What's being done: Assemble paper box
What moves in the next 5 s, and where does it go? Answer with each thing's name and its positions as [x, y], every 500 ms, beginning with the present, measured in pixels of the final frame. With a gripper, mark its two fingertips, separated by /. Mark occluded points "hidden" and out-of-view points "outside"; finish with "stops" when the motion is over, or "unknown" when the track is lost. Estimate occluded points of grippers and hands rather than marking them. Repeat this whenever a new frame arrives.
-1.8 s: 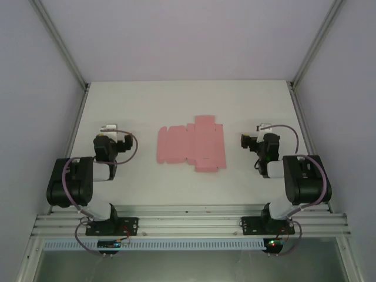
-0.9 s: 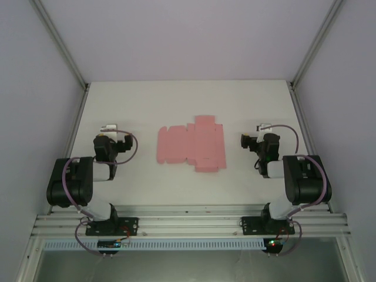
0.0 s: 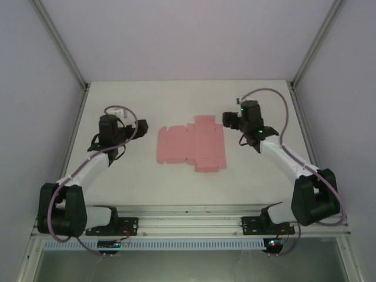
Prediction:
pink paper box: [193, 145] [195, 144] [196, 144] [199, 143] [198, 141] [194, 143] [192, 140] [192, 133] [188, 126] [198, 133] [200, 128]
robot's left gripper: [126, 124]/[144, 120] [150, 139]/[165, 133] [159, 140]/[172, 136] [172, 144]/[177, 141] [174, 140]/[180, 139] [162, 144]/[173, 143] [165, 145]/[166, 145] [167, 131]/[167, 131] [168, 131]/[168, 131] [168, 141]/[168, 141] [169, 143]/[169, 143]
robot's right gripper: [228, 115]/[245, 114] [211, 142]/[219, 142] [213, 144]/[220, 144] [214, 143]/[219, 144] [211, 142]/[216, 143] [211, 142]/[217, 143] [211, 142]/[217, 143] [215, 134]/[231, 135] [230, 137]/[242, 136] [230, 134]/[237, 128] [229, 126]/[229, 125]

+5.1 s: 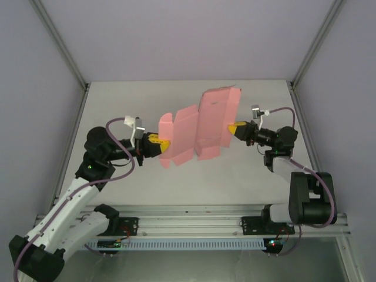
pink paper box: [200, 126] [197, 122] [198, 148] [207, 158] [202, 158] [198, 159] [198, 163] [196, 160] [192, 158] stops
robot's left gripper: [168, 140]/[168, 140] [151, 133]/[165, 137] [138, 137]/[158, 138] [136, 137]/[155, 135] [148, 136]/[165, 135] [160, 137]/[176, 138] [167, 131]/[185, 135] [150, 135]/[167, 136] [160, 147]/[167, 147] [170, 143]/[172, 143] [176, 145]/[176, 145]
robot's right gripper: [229, 126]/[229, 126] [223, 134]/[224, 134] [224, 149]/[225, 149] [221, 137]/[221, 137] [206, 134]/[206, 134] [205, 135]/[206, 135] [207, 140]/[207, 139] [212, 137]/[212, 137] [212, 139]/[212, 139] stops

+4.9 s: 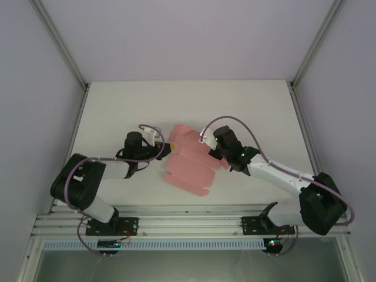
pink paper box: [193, 159] [192, 160] [192, 161] [194, 159] [196, 158] [197, 161] [199, 165] [198, 165] [198, 166] [195, 166] [195, 164]
robot's left gripper: [174, 144]/[174, 144] [193, 147]/[193, 147] [178, 143]/[189, 150] [138, 137]/[157, 136] [148, 137]/[164, 136] [165, 139]/[178, 142] [163, 147]/[174, 151] [176, 149]/[183, 154] [178, 147]/[186, 152] [181, 145]/[183, 145] [183, 142]/[183, 142]
robot's right gripper: [213, 139]/[214, 139] [210, 141]/[210, 141] [211, 142]/[211, 141] [208, 142]/[208, 141] [203, 140]/[203, 140] [203, 142]/[203, 141] [203, 144]/[203, 144] [204, 145]/[204, 144] stops

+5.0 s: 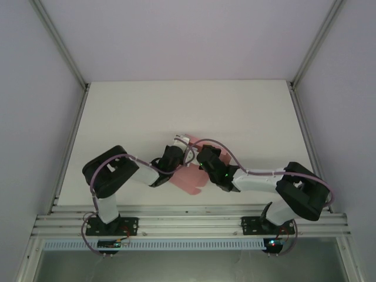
pink paper box: [195, 164] [195, 165] [194, 165] [193, 166] [192, 166] [190, 163] [186, 160] [182, 164] [182, 161] stops
robot's left gripper: [183, 142]/[183, 142] [180, 142]/[185, 143] [182, 143]/[183, 143] [183, 145]/[183, 145] [182, 145]/[184, 146] [180, 143]/[180, 143] [170, 139]/[171, 139] [168, 146]/[169, 146] [167, 140]/[167, 140] [163, 142]/[163, 142] [164, 143]/[165, 143]
robot's right gripper: [204, 147]/[204, 146] [204, 147]/[204, 147] [203, 151]/[205, 146] [204, 140]/[217, 126] [195, 141]/[206, 130] [196, 139]/[211, 127] [214, 135]/[232, 126] [201, 154]/[212, 141] [197, 145]/[212, 131] [211, 151]/[229, 139] [196, 143]/[214, 133]

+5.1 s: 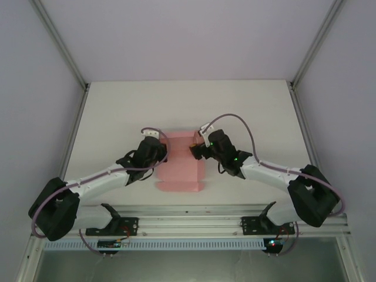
pink paper box: [180, 159] [181, 159] [181, 161] [178, 162] [177, 163] [177, 164] [178, 161] [178, 158] [182, 157] [187, 155] [190, 154]
robot's right gripper: [194, 144]/[212, 133] [216, 139]/[237, 130] [221, 140]/[236, 138] [193, 148]/[205, 141] [203, 145]/[216, 138] [191, 154]/[199, 145] [188, 138]/[191, 136] [190, 131]/[191, 130] [189, 138]/[196, 133] [197, 135]/[198, 134] [205, 131]/[207, 131]

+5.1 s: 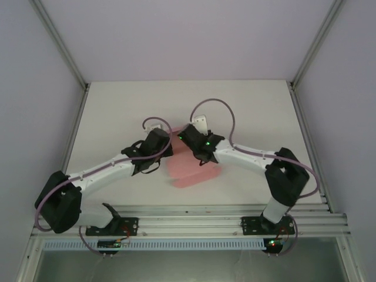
pink paper box: [189, 155] [176, 159] [167, 163] [173, 158] [175, 156] [175, 156] [175, 156] [174, 152] [175, 144] [175, 134] [169, 126]
robot's left gripper: [167, 142]/[167, 142] [165, 137]/[166, 137] [171, 138]/[171, 138] [188, 143]/[187, 147] [189, 123]/[192, 144] [158, 120]/[177, 132] [132, 135]/[154, 138] [132, 137]/[154, 139] [115, 135]/[136, 130] [156, 130]/[170, 128] [159, 131]/[173, 128]
robot's right gripper: [202, 134]/[208, 133] [188, 143]/[206, 134] [229, 147]/[249, 150] [235, 153]/[255, 158] [228, 151]/[247, 152] [193, 142]/[202, 131] [187, 147]/[189, 139] [189, 146]/[190, 145] [197, 129]/[197, 129] [184, 123]/[185, 123] [178, 126]/[178, 125]

